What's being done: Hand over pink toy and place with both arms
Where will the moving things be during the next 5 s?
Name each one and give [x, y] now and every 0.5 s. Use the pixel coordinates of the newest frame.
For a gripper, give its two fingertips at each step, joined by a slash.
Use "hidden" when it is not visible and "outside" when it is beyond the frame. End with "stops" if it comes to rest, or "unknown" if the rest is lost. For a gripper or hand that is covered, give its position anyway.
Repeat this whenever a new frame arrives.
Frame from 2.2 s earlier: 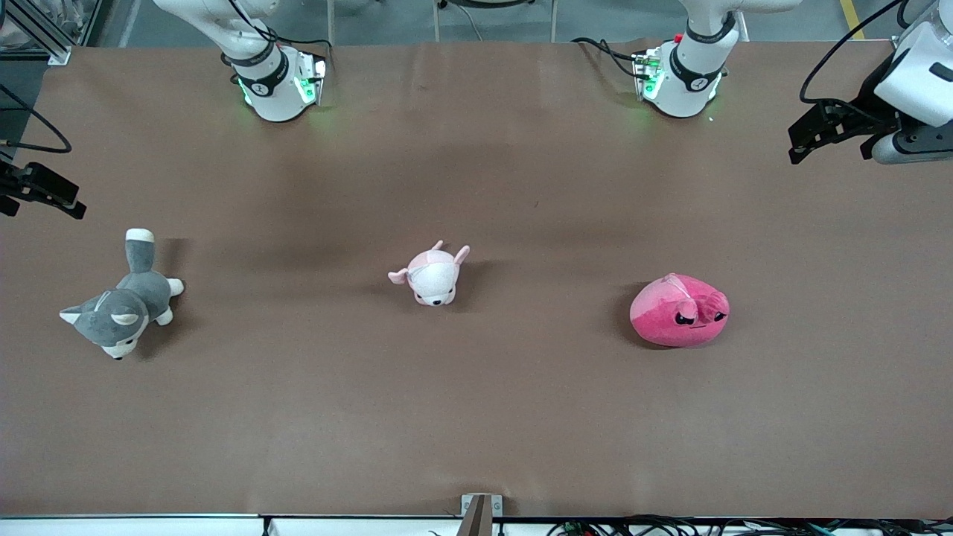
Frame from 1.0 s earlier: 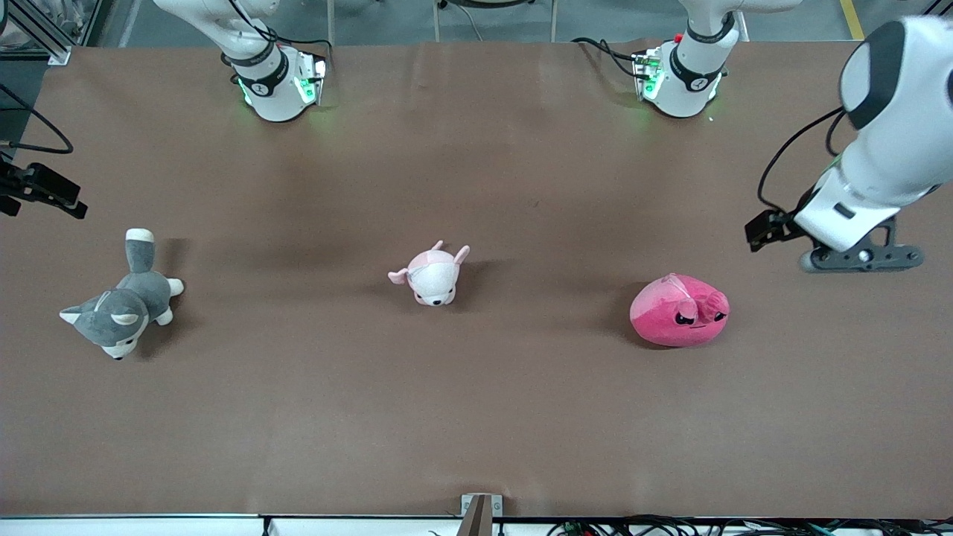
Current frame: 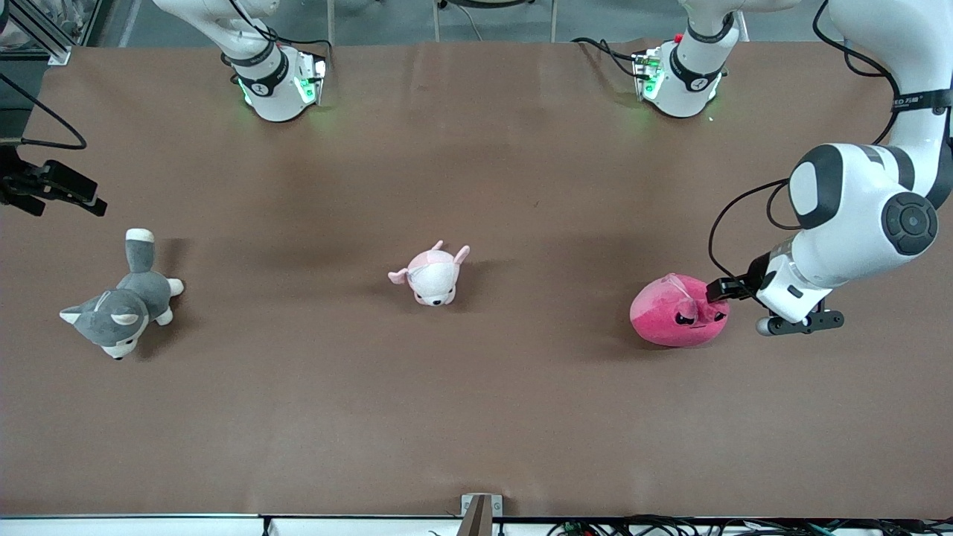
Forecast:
round bright pink plush toy: [679, 311] [679, 311] [679, 304] [670, 255] [591, 230] [502, 175] [439, 161] [382, 173] [368, 177] stops
robot's left gripper: [710, 299]/[739, 295] [708, 305]/[725, 303] [710, 302]/[714, 302] [696, 241]/[700, 241] [610, 195]/[614, 195] [514, 133]/[519, 133] [429, 119]/[433, 120] [380, 140]/[384, 140] [367, 146]/[371, 146] stops
robot's right gripper: [44, 210]/[101, 210] [87, 212]/[134, 210] [146, 209]/[183, 204] [181, 205]/[211, 196] [210, 213]/[238, 203] [239, 210]/[265, 199] [283, 190]/[309, 183] [299, 173]/[327, 172] [299, 172]/[330, 171] [304, 170]/[336, 169] [308, 166]/[337, 165]

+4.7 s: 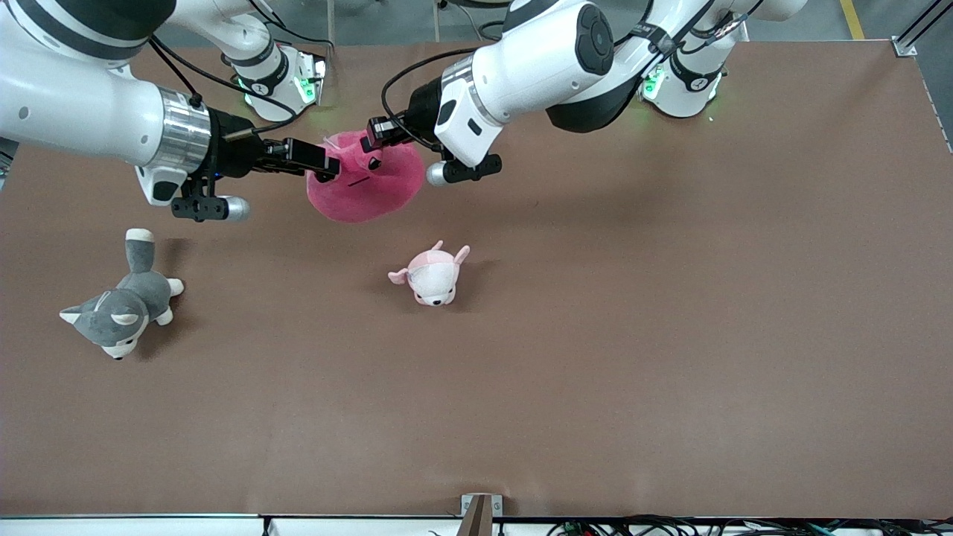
round bright pink plush toy: [366, 177] [366, 179] [366, 181] [330, 208] [294, 234] [266, 259] [272, 272] [274, 283] [272, 290] [270, 294] [268, 298]
robot's left gripper: [363, 147]/[367, 146] [363, 147]/[367, 146] [360, 150]/[370, 148] [375, 170]/[404, 164] [496, 241]/[539, 224] [609, 288]/[656, 271] [710, 285]/[765, 278] [778, 251]/[846, 248] [823, 193]/[891, 188] [797, 158]/[864, 153] [772, 153]/[836, 148]
robot's right gripper: [306, 169]/[338, 167] [313, 162]/[337, 160] [325, 156]/[330, 156] [323, 158]/[328, 157] [271, 199]/[275, 199] [232, 243]/[235, 244] [235, 258]/[237, 259] [241, 272]/[242, 272] [237, 281]/[238, 282] [240, 288]/[243, 290] [163, 285]/[186, 289]

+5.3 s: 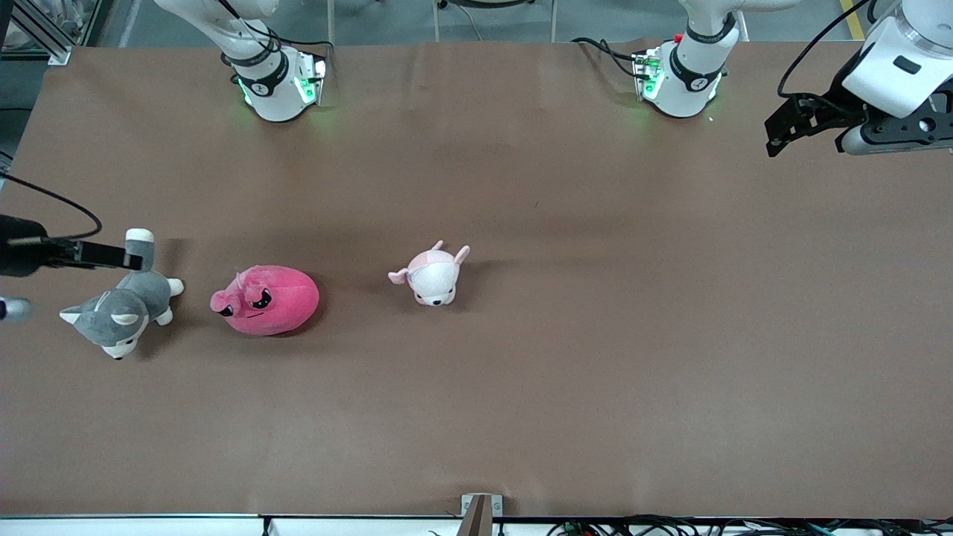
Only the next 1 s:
robot's left gripper: [771, 153]/[834, 148] [777, 154]/[840, 149] [801, 156]/[864, 151]
robot's right gripper: [95, 263]/[138, 263] outside/[62, 230] outside/[63, 199]

